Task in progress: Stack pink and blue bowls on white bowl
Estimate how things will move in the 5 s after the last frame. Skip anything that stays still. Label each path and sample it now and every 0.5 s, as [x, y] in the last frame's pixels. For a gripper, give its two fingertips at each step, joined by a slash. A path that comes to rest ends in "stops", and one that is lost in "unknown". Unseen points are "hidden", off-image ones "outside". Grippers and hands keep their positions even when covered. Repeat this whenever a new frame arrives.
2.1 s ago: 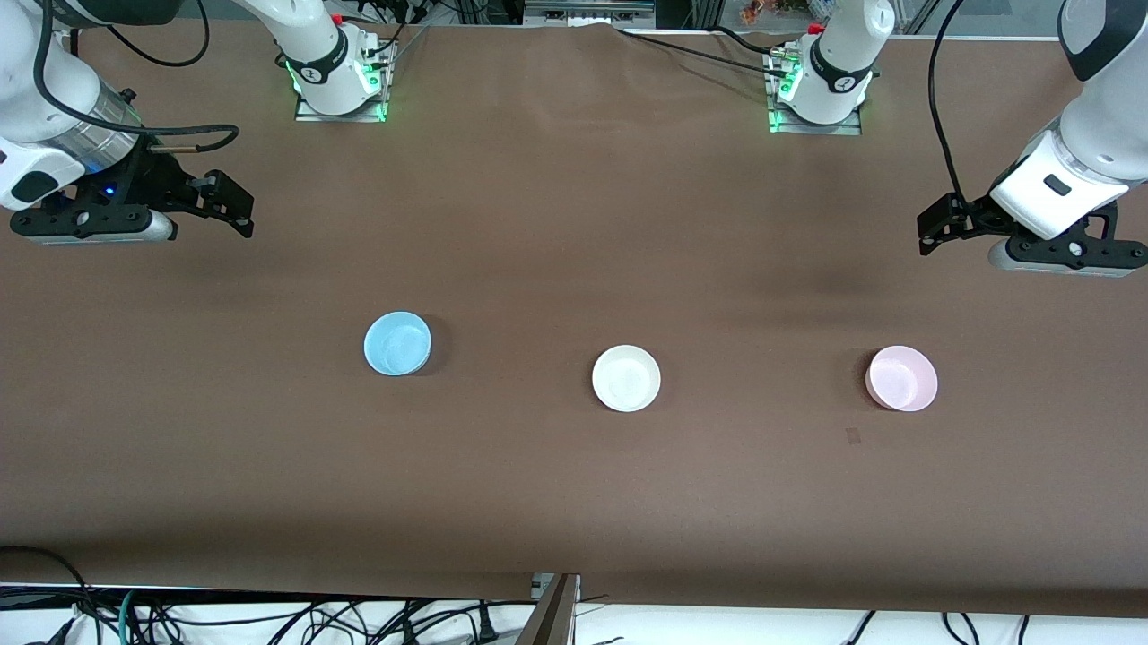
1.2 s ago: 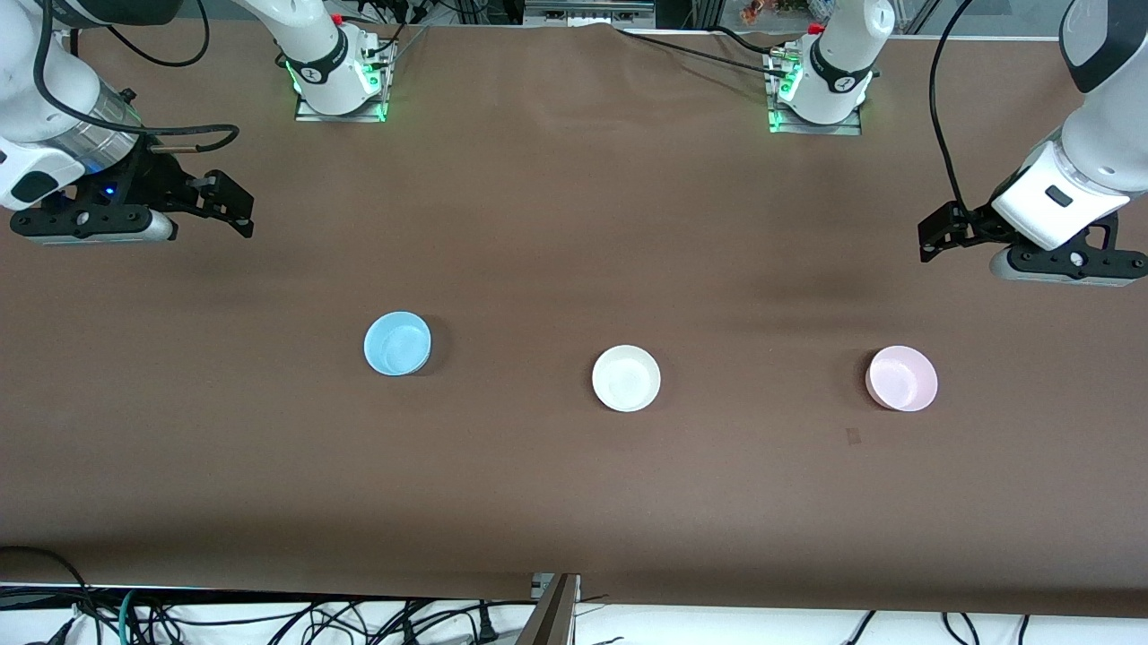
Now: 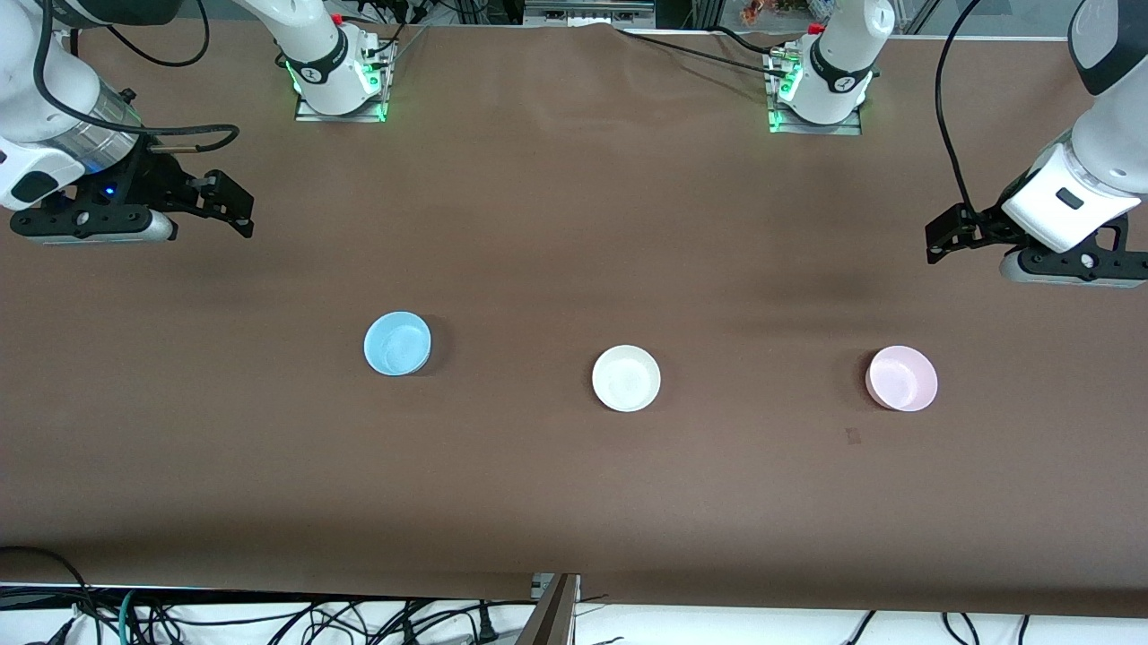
pink bowl: [900, 378] [900, 378] [900, 378] [900, 378] [900, 380] [899, 382] [895, 382] [801, 354] [624, 326] [630, 371] [631, 374]
robot's left gripper: [932, 257]/[1004, 261] [932, 259]/[1003, 263] [947, 306]/[1012, 305] [938, 371]/[993, 373] [903, 391]/[945, 394] [926, 393]/[937, 394] [928, 389]/[929, 390] [835, 368]/[836, 368] [660, 334]/[662, 335] [664, 381]/[666, 382] [665, 386]/[666, 386]
robot's right gripper: [178, 235]/[247, 233] [178, 235]/[247, 233] [178, 235]/[247, 233] [178, 235]/[247, 233] [178, 235]/[247, 233] [174, 235]/[244, 233] [176, 237]/[245, 235] [178, 240]/[247, 237] [198, 252]/[264, 251] [216, 289]/[279, 289] [264, 310]/[320, 310]

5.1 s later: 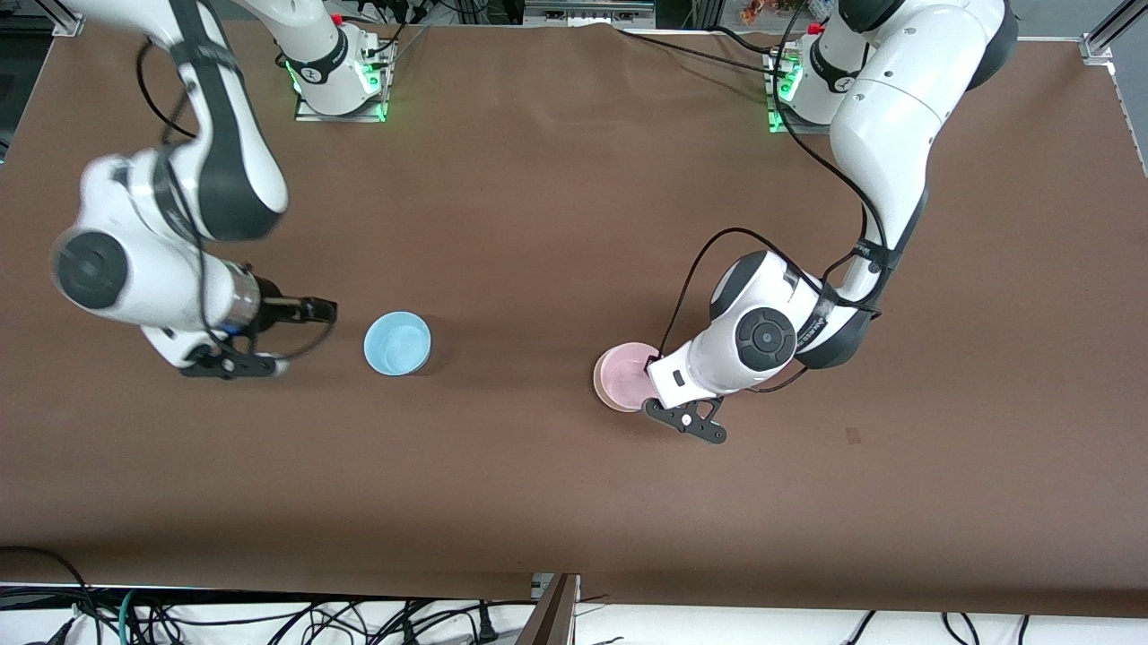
blue bowl: [396, 342] [396, 342] [396, 342] [397, 342] [400, 343] [404, 354] [433, 363] [508, 352] [569, 347] [608, 371] [620, 373]
robot's left gripper: [664, 386]/[665, 386] [651, 378]/[652, 379] [649, 377]/[650, 378] [641, 377]/[670, 390] [689, 357]/[742, 382] [831, 291]/[907, 308] [854, 278]/[930, 292] [874, 290]/[946, 300] [887, 269]/[956, 274] [917, 264]/[985, 264] [933, 249]/[1003, 248]
robot's right gripper: [277, 318]/[332, 318] [306, 352]/[356, 347] [334, 357]/[382, 350] [350, 354]/[386, 348] [369, 352]/[374, 351] [372, 353]/[374, 353] [393, 362]/[395, 362] [493, 333]/[494, 334] [537, 329]/[539, 330] [585, 358]/[586, 359] [597, 361]/[598, 362]

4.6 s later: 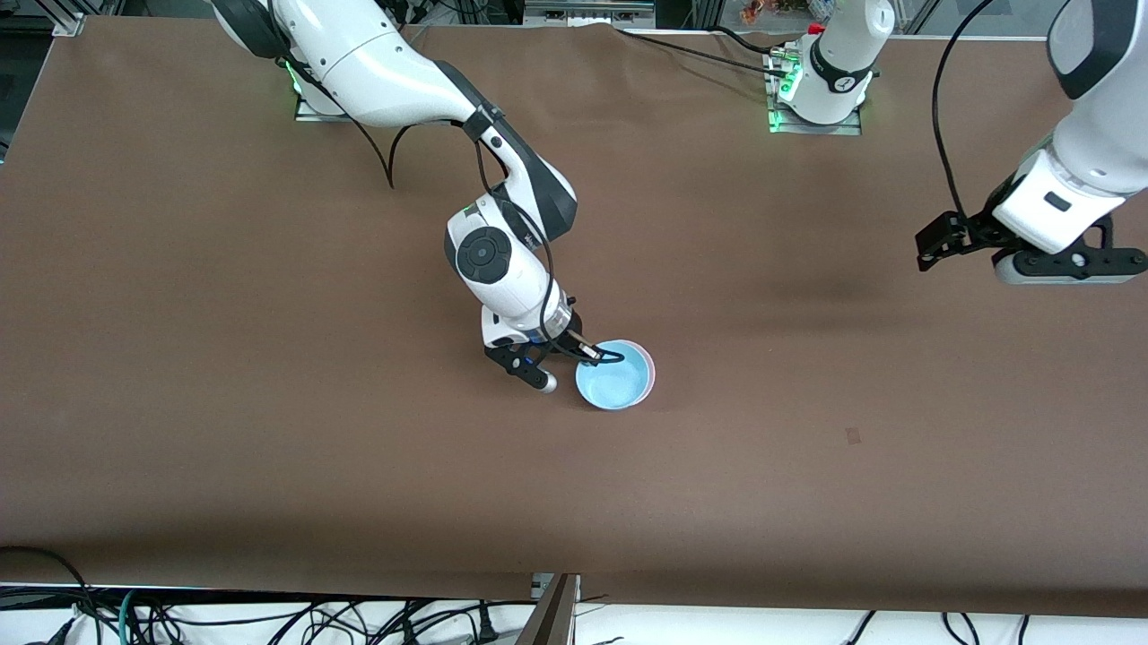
robot's left gripper: [924, 264]/[992, 263] [933, 249]/[1003, 247] [928, 248]/[998, 247] [913, 244]/[983, 246] stops
robot's right gripper: [587, 360]/[588, 360] [598, 359]/[599, 360] [599, 353]/[600, 354] [598, 353]/[599, 354] [598, 353]/[600, 354] [585, 344]/[612, 365] [547, 359]/[582, 392] [343, 277]/[394, 304] [224, 223]/[290, 235] [183, 228]/[251, 235] [157, 225]/[224, 223]

